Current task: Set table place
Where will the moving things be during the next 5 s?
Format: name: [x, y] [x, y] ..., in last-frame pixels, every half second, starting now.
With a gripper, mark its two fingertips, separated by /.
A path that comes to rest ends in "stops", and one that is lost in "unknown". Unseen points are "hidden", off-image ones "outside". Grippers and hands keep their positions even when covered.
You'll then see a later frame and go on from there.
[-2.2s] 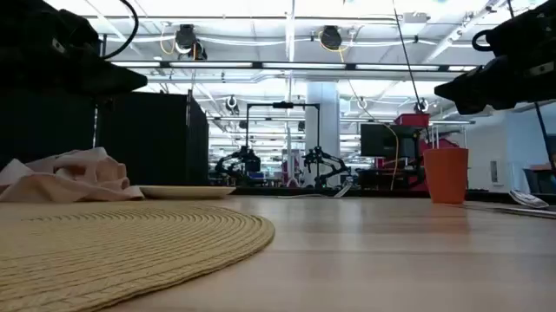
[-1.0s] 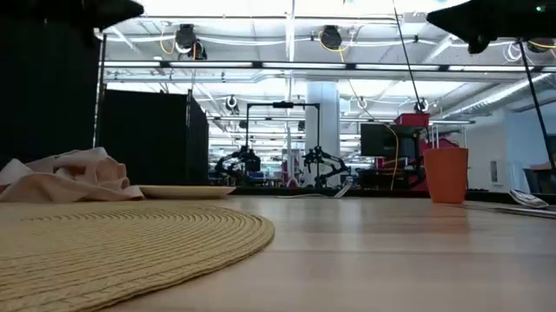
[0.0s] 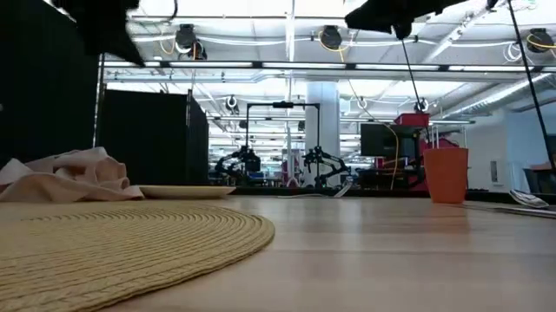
round woven placemat: [126, 251] [126, 251] [126, 251] [133, 252] [166, 254] [199, 256] [233, 258] [271, 259] [275, 258] stops
left gripper: [145, 66]/[141, 65] [59, 100]/[49, 100] [17, 117]/[0, 120] outside outside outside outside [45, 211]/[33, 211] [107, 208]/[96, 209] [147, 203]/[136, 206] [154, 169]/[139, 174]
right gripper: [345, 18]/[347, 25] [329, 26]/[332, 39] [334, 17]/[333, 37] [340, 9]/[336, 30] [342, 6]/[338, 28] [344, 4]/[340, 26] [346, 4]/[343, 24] [347, 15]/[349, 20] [347, 15]/[349, 20] [348, 9]/[347, 20] [349, 3]/[344, 24]

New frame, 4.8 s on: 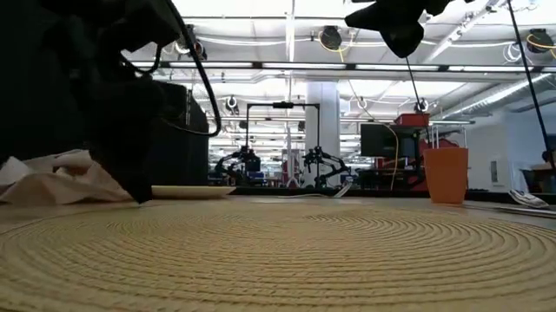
yellow patterned plate: [182, 192] [182, 192] [182, 192] [182, 192] [182, 192] [182, 192] [182, 192] [192, 192] [199, 193] [210, 193] [217, 192]
left gripper: [151, 198]/[139, 204] [158, 126]/[139, 130] [194, 85]/[187, 91] [168, 124]/[159, 126] [164, 143]/[148, 145] [164, 157]/[142, 161] [165, 172]/[135, 177] [168, 178]/[137, 183] [174, 181]/[144, 185] [185, 185]/[155, 188] [190, 184]/[161, 190]
right gripper: [350, 0]/[345, 21] [347, 7]/[342, 29] [339, 36]/[338, 52] [294, 88]/[296, 100] [278, 101]/[281, 113] [270, 104]/[273, 116] [261, 107]/[265, 119] [261, 109]/[265, 119] [262, 112]/[267, 122] [262, 114]/[268, 122] [265, 117]/[271, 125]

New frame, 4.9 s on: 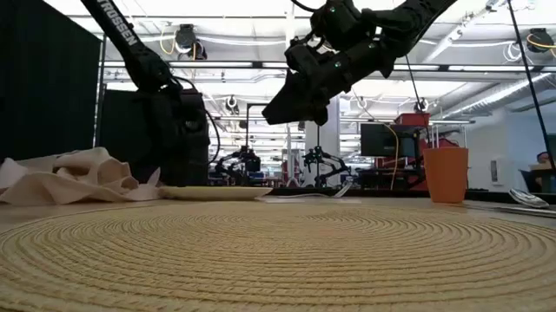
yellow patterned plate: [215, 193] [225, 189] [233, 186] [236, 185] [237, 184] [238, 182] [238, 179] [251, 176] [252, 169] [262, 189] [264, 202]
left gripper: [189, 185]/[158, 190] [193, 178]/[172, 189] [199, 173]/[182, 189] [204, 171]/[186, 190] [208, 169]/[190, 187] [212, 165]/[196, 182] [215, 162]/[202, 176] [219, 148]/[207, 158] [208, 127]/[198, 135] [190, 127]/[171, 148] [182, 138]/[156, 156]
right gripper: [262, 114]/[268, 122] [276, 130]/[282, 137] [287, 156]/[295, 162] [287, 180]/[297, 185] [284, 180]/[293, 186] [286, 181]/[293, 186] [288, 183]/[294, 186] [285, 152]/[290, 155] [307, 124]/[312, 128] [314, 122]/[319, 125] [311, 120]/[316, 124]

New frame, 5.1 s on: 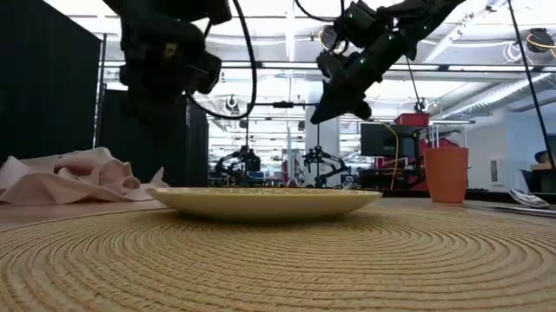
yellow patterned plate: [264, 204] [264, 204] [264, 204] [264, 204] [264, 204] [271, 204] [264, 202] [258, 194] [259, 179] [316, 201] [305, 216]
left gripper: [181, 140]/[154, 157] [168, 101]/[139, 132] [169, 106]/[142, 145] [164, 135]/[136, 168] [172, 162]/[153, 188] [189, 176]/[173, 203] [190, 187]/[173, 207] [188, 178]/[176, 192] [185, 146]/[174, 159] [193, 147]/[179, 162] [180, 146]/[169, 162]
right gripper: [310, 120]/[315, 123] [343, 124]/[348, 127] [354, 128]/[363, 135] [351, 136]/[365, 151] [354, 171]/[377, 187] [342, 190]/[371, 207] [341, 193]/[361, 208] [349, 188]/[361, 199] [364, 172]/[374, 182] [409, 171]/[418, 183] [446, 161]/[455, 175]

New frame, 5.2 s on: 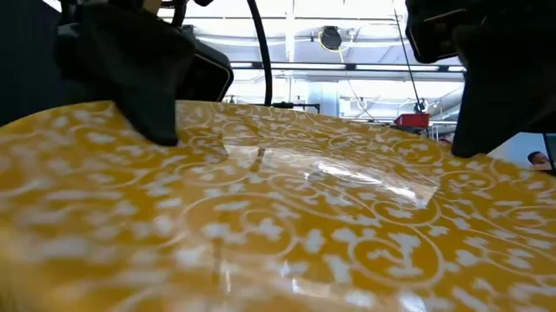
yellow patterned plate: [282, 221] [309, 224] [328, 218] [334, 211] [336, 220] [328, 228] [328, 228] [328, 228] [328, 228] [318, 227] [293, 225]
left gripper: [170, 144]/[161, 161] [227, 155]/[205, 168] [284, 141]/[249, 162] [307, 130]/[270, 158] [276, 151]/[251, 168] [235, 149]/[218, 163] [206, 176]/[189, 181] [205, 204]/[187, 206] [201, 208]/[187, 209] [196, 209]/[183, 209] [179, 192]/[167, 193]
right gripper: [460, 155]/[467, 169] [457, 158]/[465, 171] [443, 155]/[454, 169] [424, 150]/[437, 167] [421, 155]/[434, 172] [407, 131]/[421, 148] [388, 88]/[400, 107] [378, 81]/[390, 99] [375, 79]/[387, 98] [376, 78]/[387, 97] [376, 84]/[387, 103]

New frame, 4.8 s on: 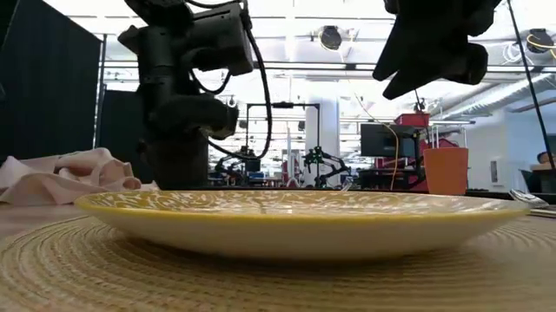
yellow patterned plate: [302, 225] [280, 224] [257, 222] [248, 222] [248, 222] [247, 224] [255, 232] [274, 235] [281, 238] [278, 248] [278, 248]
left gripper: [189, 208]/[177, 209] [163, 167]/[153, 169] [137, 126]/[128, 129] [125, 101]/[107, 119] [124, 89]/[94, 126] [132, 88]/[102, 124] [131, 88]/[102, 125] [130, 88]/[102, 125] [130, 88]/[102, 125] [127, 84]/[98, 121] [118, 83]/[90, 120]
right gripper: [376, 78]/[387, 97] [375, 94]/[388, 111] [375, 109]/[390, 125] [370, 145]/[387, 160] [362, 186]/[383, 201] [359, 189]/[378, 209] [365, 197]/[377, 211] [378, 176]/[387, 190] [394, 176]/[403, 189] [380, 143]/[389, 161] [354, 88]/[366, 110]

